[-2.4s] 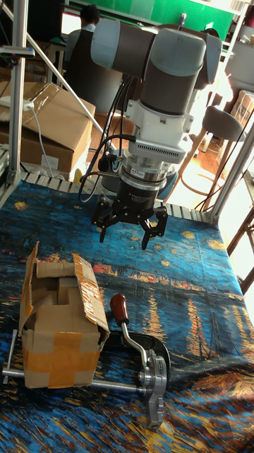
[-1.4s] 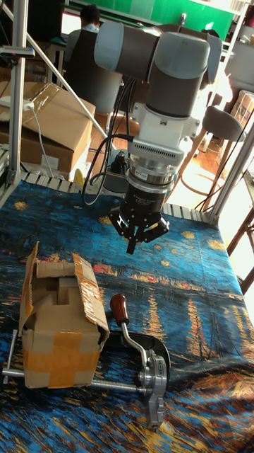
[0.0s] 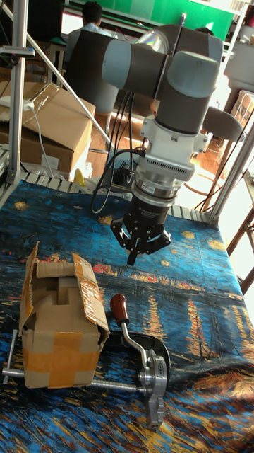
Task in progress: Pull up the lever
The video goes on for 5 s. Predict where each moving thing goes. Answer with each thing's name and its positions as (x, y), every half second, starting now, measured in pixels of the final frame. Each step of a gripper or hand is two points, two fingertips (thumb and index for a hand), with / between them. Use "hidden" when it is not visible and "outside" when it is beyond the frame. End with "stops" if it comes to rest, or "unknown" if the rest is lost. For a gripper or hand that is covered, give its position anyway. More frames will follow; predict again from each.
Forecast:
black two-finger gripper: (129, 264)/(132, 265) (134, 268)/(137, 269) (136, 271)/(139, 272) (138, 273)/(141, 274) (138, 276)/(141, 277) (137, 274)/(141, 275) (136, 282)/(139, 282) (133, 297)/(137, 297) (132, 306)/(138, 307) (131, 313)/(139, 313) (130, 318)/(140, 318)

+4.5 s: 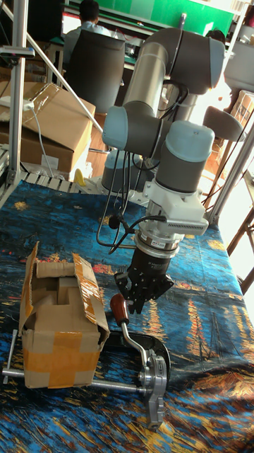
black two-finger gripper: (131, 313)/(139, 313) (130, 318)/(140, 318) (131, 319)/(141, 319) (130, 319)/(140, 318) (133, 319)/(142, 318) (130, 323)/(140, 322) (127, 327)/(137, 327) (124, 331)/(134, 330) (122, 333)/(132, 332) (120, 334)/(131, 333) (120, 335)/(130, 335)
human hand: outside outside outside (177, 449)/(169, 435) (169, 432)/(165, 403) (168, 431)/(166, 402) (168, 429)/(167, 402) (167, 428)/(167, 402) (167, 429)/(167, 403) (167, 429)/(167, 402) (167, 429)/(165, 395)

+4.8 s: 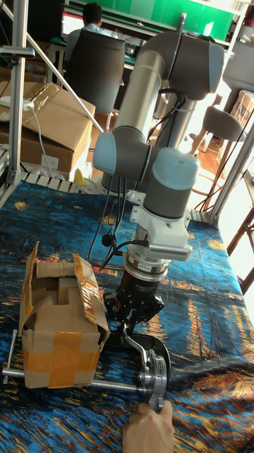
black two-finger gripper: (120, 334)/(130, 334) (120, 335)/(130, 335) (120, 336)/(130, 336) (120, 336)/(130, 336) (120, 336)/(130, 336) (120, 334)/(129, 334) (120, 334)/(129, 334) (121, 333)/(130, 333) (121, 332)/(130, 332) (124, 333)/(136, 333) (124, 327)/(135, 327)
human hand: (167, 429)/(167, 402) (166, 428)/(162, 385) (165, 428)/(159, 371) stops

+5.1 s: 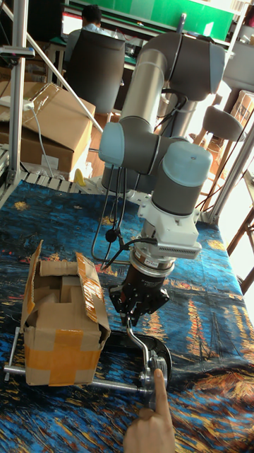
black two-finger gripper: (123, 326)/(134, 326) (123, 321)/(140, 322) (122, 316)/(140, 316) (118, 309)/(137, 309) (119, 303)/(140, 302) (118, 289)/(138, 289) (111, 283)/(128, 283) (110, 288)/(123, 288) (111, 294)/(124, 294) (114, 297)/(128, 297) (117, 296)/(131, 297)

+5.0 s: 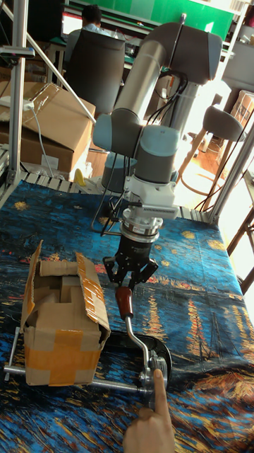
metal lever with red-brown handle: (146, 358) (147, 359) (149, 360) (150, 358) (150, 358) (150, 358) (150, 358) (150, 358) (151, 358) (154, 358) (157, 358)
open cardboard box with orange tape: (64, 320) (64, 327) (64, 331) (64, 328) (64, 328) (64, 328) (64, 328) (65, 327) (66, 326) (69, 323) (72, 321)
black C-clamp with steel screw: (95, 359) (95, 365) (96, 369) (96, 367) (96, 367) (96, 367) (96, 367) (96, 367) (98, 367) (100, 365) (103, 364)
black two-finger gripper: (117, 296)/(131, 297) (119, 291)/(134, 292) (125, 283)/(141, 284) (142, 277)/(155, 278) (137, 270)/(149, 270) (131, 266)/(140, 266) (122, 272)/(132, 273) (120, 281)/(131, 282) (121, 286)/(134, 286) (128, 282)/(142, 283) (135, 279)/(151, 279)
human hand: (167, 429)/(158, 371) (170, 434)/(161, 375) (171, 437)/(163, 379) (170, 436)/(162, 377) (170, 436)/(163, 377) stops

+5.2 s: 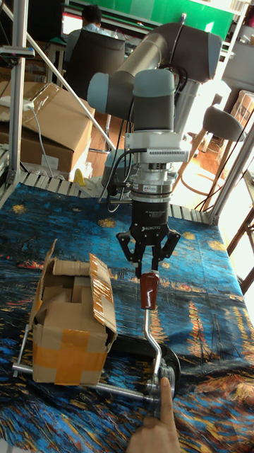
metal lever with red-brown handle: (158, 357) (158, 357) (158, 357) (158, 357) (158, 357) (157, 357) (157, 357) (158, 359) (156, 358) (154, 357) (152, 356)
open cardboard box with orange tape: (73, 320) (75, 317) (76, 317) (76, 316) (76, 316) (75, 316) (75, 316) (75, 318) (72, 319) (69, 319) (65, 320)
black two-finger gripper: (138, 278)/(155, 278) (141, 278)/(159, 278) (137, 275)/(149, 275) (133, 271)/(139, 272) (134, 266)/(140, 267) (138, 272)/(145, 273) (139, 277)/(147, 278) (144, 277)/(152, 279) (142, 278)/(152, 279) (137, 278)/(147, 279) (133, 278)/(143, 279)
human hand: (171, 438)/(165, 379) (171, 438)/(164, 379) (171, 438)/(164, 379) (171, 439)/(164, 379) (171, 439)/(164, 379) (173, 431)/(162, 377) (173, 418)/(160, 374) (170, 427)/(128, 384) (168, 426)/(131, 386) (168, 425)/(133, 387) (167, 425)/(135, 388)

